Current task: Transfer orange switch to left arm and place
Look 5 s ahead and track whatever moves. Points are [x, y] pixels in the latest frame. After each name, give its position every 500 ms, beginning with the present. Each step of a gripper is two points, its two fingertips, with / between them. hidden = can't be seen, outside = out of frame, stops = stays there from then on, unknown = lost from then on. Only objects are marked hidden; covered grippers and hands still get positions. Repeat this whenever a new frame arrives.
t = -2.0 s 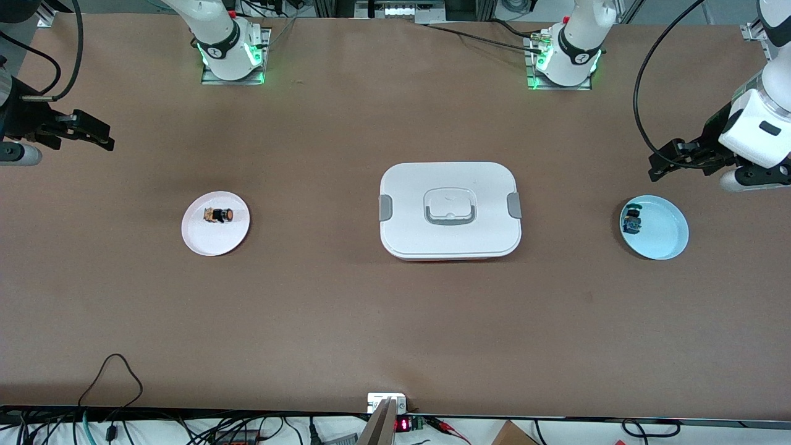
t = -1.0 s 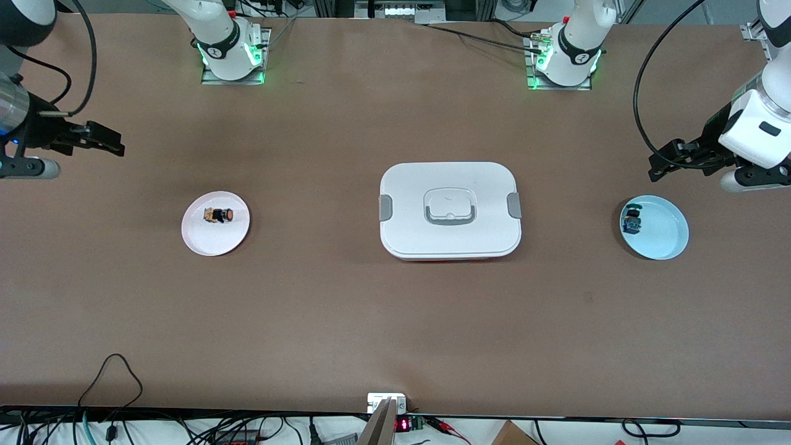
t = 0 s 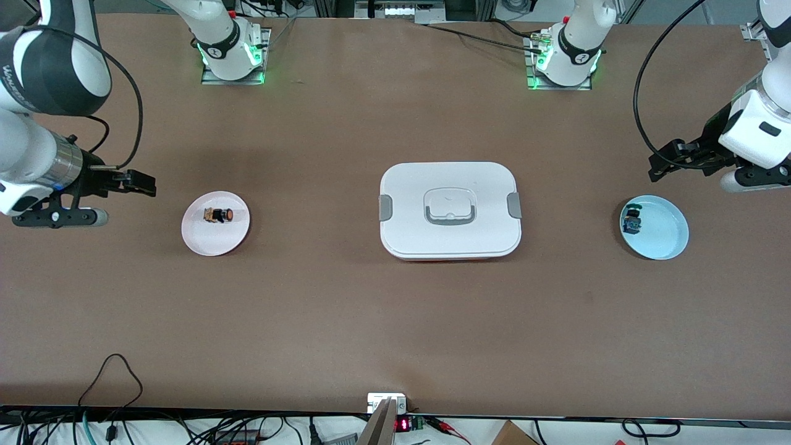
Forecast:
robot's right gripper: [109, 193]/[152, 193] [134, 214]/[175, 213] [157, 226]/[195, 224] [176, 224]/[211, 222] [187, 224]/[220, 223] [195, 218]/[227, 217] [199, 214]/[230, 214] [204, 213]/[235, 212] [205, 213]/[235, 212] [209, 214]/[232, 212] [202, 223]/[226, 219]

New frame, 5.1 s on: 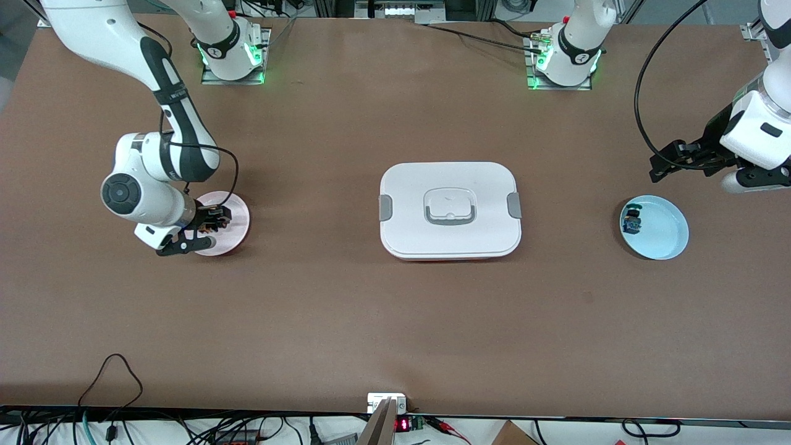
orange and black switch: [218, 218] [222, 215] [253, 206] [291, 190] [328, 171] [364, 156] [406, 142] [445, 129] [448, 132] [453, 130] [457, 130]
robot's left gripper: [654, 177]/[702, 172] [654, 177]/[702, 172] [654, 177]/[702, 172] [645, 174]/[692, 169] [616, 152]/[656, 152] [587, 136]/[619, 138] [557, 127]/[576, 133] [522, 118]/[533, 135] [473, 139]/[478, 152] [461, 135]/[465, 145] [455, 135]/[458, 142]
robot's right gripper: [200, 225]/[224, 220] [204, 226]/[230, 217] [245, 222]/[270, 208] [286, 202]/[306, 178] [329, 187]/[335, 154] [368, 174]/[366, 138] [418, 169]/[416, 132] [456, 149]/[453, 111] [460, 153]/[458, 115] [464, 151]/[462, 114] [469, 150]/[468, 113]

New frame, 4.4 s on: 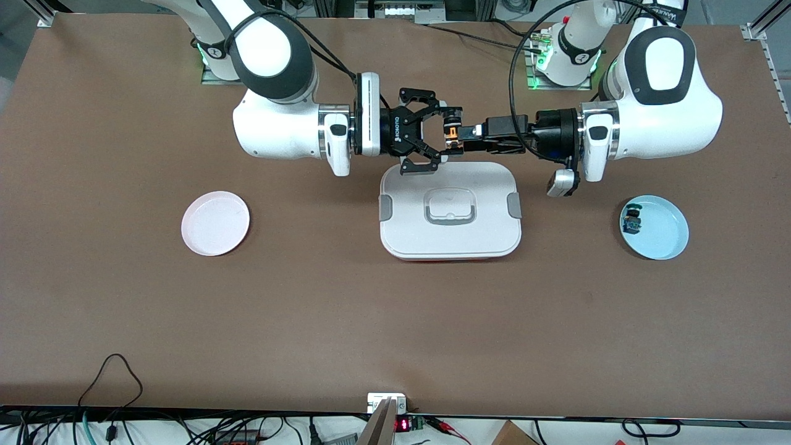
orange and black switch: [452, 130] [456, 130] [460, 130] [466, 131] [486, 136] [530, 145] [577, 164] [630, 197] hidden hidden hidden
robot's left gripper: [462, 134]/[467, 146] [455, 134]/[459, 142] [456, 136]/[458, 142] [459, 138]/[462, 145] [477, 135]/[483, 144] [521, 145]/[530, 156] [573, 157]/[585, 169] [632, 189]/[643, 202] [657, 204]/[664, 218] [665, 220]/[671, 233] [658, 226]/[662, 240]
robot's right gripper: [463, 151]/[462, 113] [469, 150]/[468, 113] [469, 150]/[468, 112] [456, 166]/[458, 115] [392, 195]/[391, 144] [343, 195]/[337, 147] [304, 190]/[304, 147] [280, 186]/[295, 157] [224, 189]/[258, 175] [172, 180]/[215, 173] [107, 188]/[153, 189]

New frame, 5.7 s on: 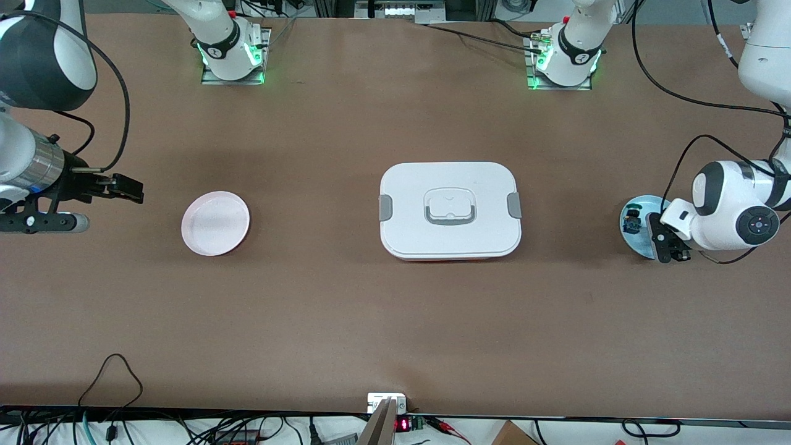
robot's left gripper: [657, 228]/[660, 242] [656, 215]/[663, 247] [652, 196]/[669, 226] [631, 185]/[660, 207] [620, 176]/[660, 187] [643, 190]/[690, 189] [644, 166]/[690, 164] stops
robot's right gripper: [92, 198]/[139, 199] [90, 197]/[137, 196] [82, 197]/[129, 196] [79, 192]/[126, 190] [79, 190]/[125, 188] stops

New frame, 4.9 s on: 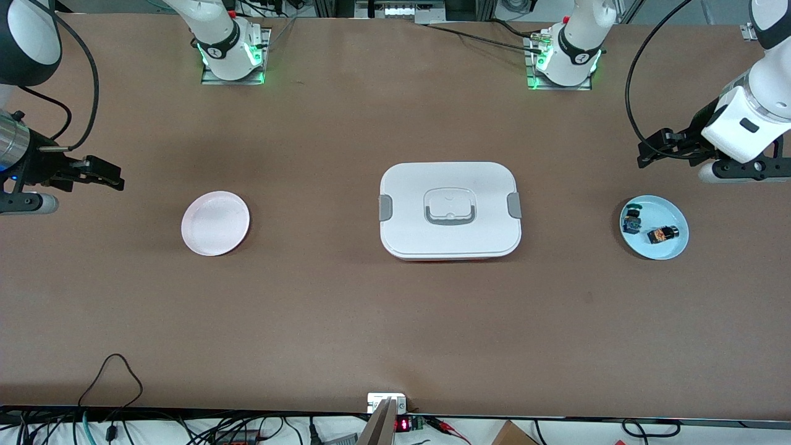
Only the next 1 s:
robot's right gripper: [73, 187]/[120, 186] [75, 176]/[122, 175] [75, 171]/[122, 170]

